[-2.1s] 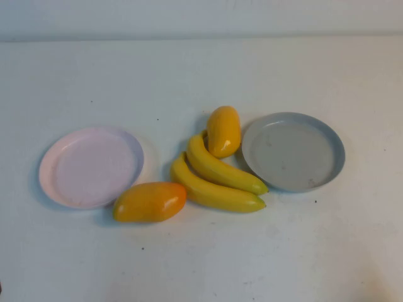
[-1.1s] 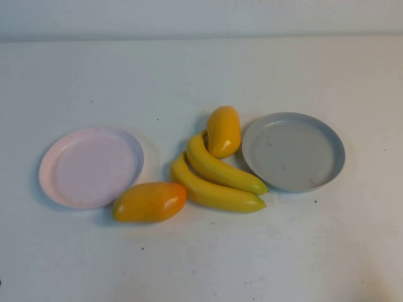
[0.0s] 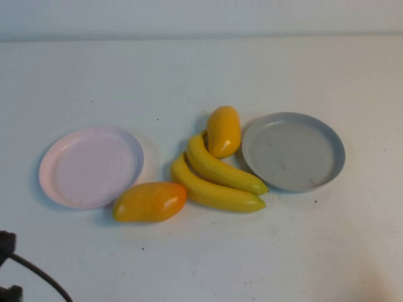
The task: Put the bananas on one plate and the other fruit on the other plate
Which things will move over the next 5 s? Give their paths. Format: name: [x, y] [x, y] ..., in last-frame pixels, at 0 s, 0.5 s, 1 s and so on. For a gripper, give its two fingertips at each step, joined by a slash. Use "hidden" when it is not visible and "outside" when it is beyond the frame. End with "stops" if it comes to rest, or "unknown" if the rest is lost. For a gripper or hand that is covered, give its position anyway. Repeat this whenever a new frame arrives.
orange mango with red tip: [150, 202] [150, 202] [150, 202] [149, 200] [146, 196] [108, 179] [69, 167] [63, 168] [60, 167] hidden hidden
robot's left gripper: [4, 241]/[5, 242] [119, 218]/[119, 219] [158, 183]/[162, 210] [154, 180]/[156, 216] [154, 192]/[155, 221] [98, 154]/[122, 173] [63, 162]/[90, 175] [45, 139]/[84, 149] [158, 96]/[194, 106] [210, 106]/[243, 113] [207, 117]/[238, 125]

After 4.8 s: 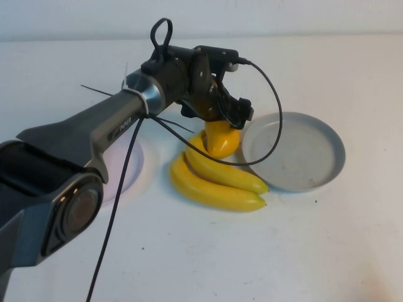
yellow mango: [222, 132] [214, 132] [214, 127] [202, 110] [165, 126] [123, 150] [102, 171] [111, 171] stops
robot's left gripper: [210, 115]/[242, 122] [205, 122]/[236, 131] [207, 115]/[233, 123] [194, 100]/[222, 110] [131, 83]/[163, 94] [85, 144]/[117, 153] [82, 148]/[119, 157] [77, 105]/[79, 106] [28, 137]/[28, 137] outside outside

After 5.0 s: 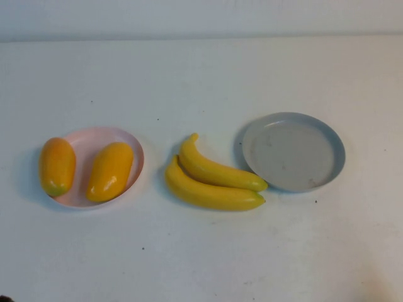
yellow banana: [217, 169] [217, 169] [217, 169] [217, 169] [217, 169] [217, 169] [217, 169] [217, 169] [217, 169] [228, 158] [248, 139]
robot's right gripper: outside outside outside outside outside outside outside [299, 163]/[301, 162] [211, 169]/[224, 151] [210, 177]/[220, 159] [210, 182]/[220, 165]

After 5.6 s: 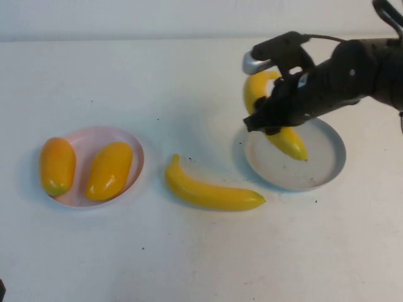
yellow banana: [271, 117] [291, 136] [307, 152] stops
yellow banana: [209, 191] [209, 191] [209, 191] [209, 191] [209, 190] [216, 182] [255, 159] [273, 152] [277, 156] stops
robot's right gripper: [254, 125]/[271, 118] [291, 157]/[308, 152] [284, 136]/[308, 123] [213, 205]/[218, 180] [208, 209]/[213, 186] [205, 184]/[213, 169] [254, 142]/[271, 137] [256, 161]/[277, 156] [266, 160]/[269, 158] [351, 181]/[351, 181] [399, 257]/[399, 257]

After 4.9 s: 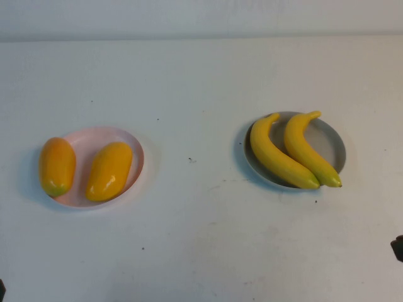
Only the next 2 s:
robot's right gripper: [402, 247]/[402, 247] outside outside outside outside

